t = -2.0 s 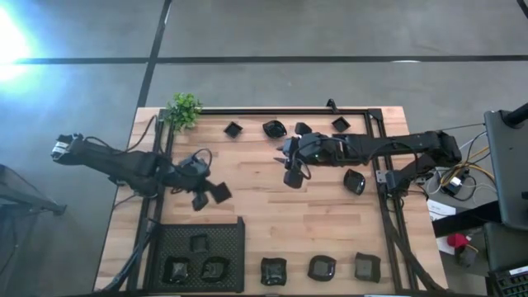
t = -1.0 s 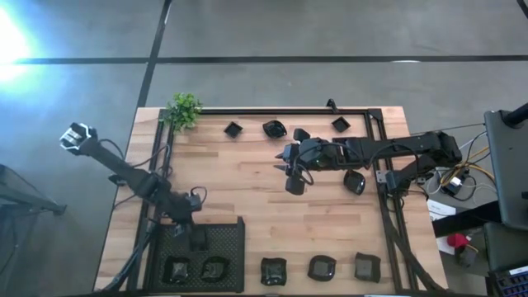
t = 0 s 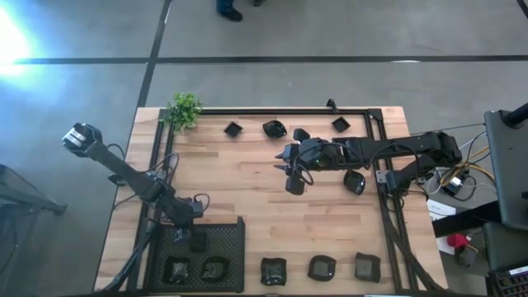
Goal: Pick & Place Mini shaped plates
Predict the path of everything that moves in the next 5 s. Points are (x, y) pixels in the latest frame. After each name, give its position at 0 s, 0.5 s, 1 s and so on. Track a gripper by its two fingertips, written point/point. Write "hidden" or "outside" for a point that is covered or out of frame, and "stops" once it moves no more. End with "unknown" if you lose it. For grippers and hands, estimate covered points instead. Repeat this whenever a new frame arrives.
robot's left gripper: (195, 234)/(195, 234) (196, 235)/(196, 235) (195, 234)/(195, 236) (191, 237)/(191, 240) (202, 229)/(202, 231) (217, 196)/(217, 199) (217, 175)/(218, 178) (216, 170)/(217, 173) stops
robot's right gripper: (275, 166)/(276, 159) (275, 165)/(276, 159) (274, 164)/(275, 158) (273, 164)/(275, 157) (274, 160)/(275, 154) (277, 146)/(278, 143) (288, 124)/(288, 124) (290, 122)/(291, 122) (284, 127)/(287, 125) (285, 129)/(287, 127) (285, 133)/(286, 132)

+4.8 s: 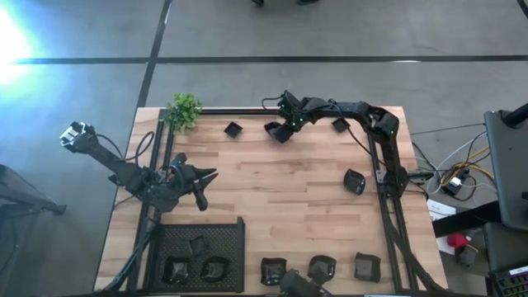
black rounded mini plate: (276, 130) (276, 132) (274, 134) (276, 137) (275, 138) (273, 138) (269, 139) (256, 144) (246, 149) (243, 153) (243, 153)
robot's left gripper: (216, 170)/(217, 173) (216, 170)/(217, 173) (216, 170)/(217, 173) (216, 170)/(217, 173) (216, 170)/(217, 173) (216, 170)/(217, 173) (216, 170)/(217, 173) (217, 169)/(219, 172) (223, 157)/(227, 161) (229, 149)/(233, 153) (232, 148)/(235, 151)
robot's right gripper: (284, 133)/(286, 131) (285, 132)/(285, 132) (285, 133)/(285, 133) (285, 135)/(286, 134) (283, 137)/(285, 135) (284, 137)/(284, 137) (279, 134)/(279, 134) (267, 134)/(267, 134) (257, 141)/(257, 141) stops

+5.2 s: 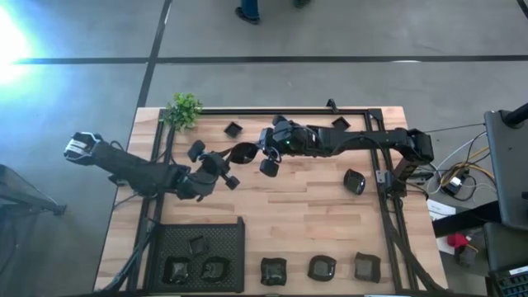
black rounded mini plate: (243, 153) (241, 154) (237, 155) (227, 183) (217, 213) (212, 244) (213, 252) (214, 259) (216, 266) stops
robot's left gripper: (232, 149)/(234, 150) (232, 148)/(232, 149) (229, 150)/(229, 150) (218, 176)/(218, 176) (208, 209)/(208, 209) (203, 241)/(203, 241) (203, 258)/(203, 258) (204, 261)/(204, 261) (204, 260)/(205, 261) (205, 267)/(206, 267) (205, 268)/(206, 268)
robot's right gripper: (255, 145)/(255, 145) (254, 150)/(254, 148) (259, 150)/(260, 142) (275, 151)/(276, 144) stops

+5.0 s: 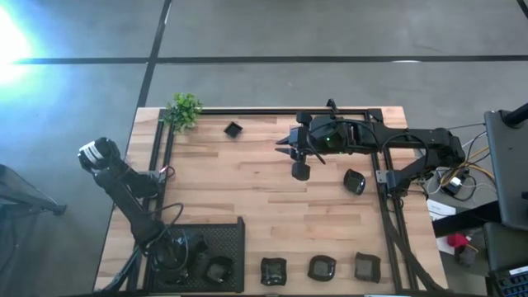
robot's left gripper: (205, 267)/(205, 268) (208, 263)/(208, 263) (207, 265)/(207, 265) (207, 264)/(208, 265) (202, 263)/(204, 263) (210, 222)/(210, 223) (214, 190)/(214, 190) (218, 173)/(218, 173) stops
robot's right gripper: (276, 149)/(277, 145) (276, 149)/(277, 145) (276, 149)/(277, 145) (276, 149)/(277, 145) (276, 149)/(277, 145) (285, 147)/(285, 147) (305, 153)/(305, 153) (317, 143)/(317, 143) (332, 128)/(332, 128) (335, 123)/(335, 123) (336, 126)/(336, 126)

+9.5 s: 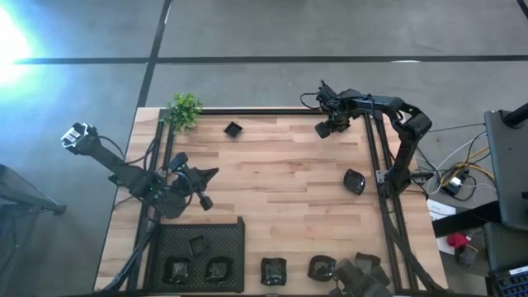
small black square dish: (341, 125) (336, 125) (331, 126) (312, 132) (292, 136) (276, 141) (274, 147) stops
robot's left gripper: (218, 169)/(218, 169) (218, 169)/(218, 169) (218, 169)/(218, 169) (218, 161)/(220, 166) (239, 158)/(240, 164) (255, 154)/(256, 160) (267, 153)/(267, 159) stops
robot's right gripper: (333, 130)/(336, 128) (334, 131)/(335, 131) (329, 129)/(329, 129) (304, 136)/(304, 136) (287, 141)/(287, 141) (281, 146)/(281, 146) (279, 153)/(279, 153) stops

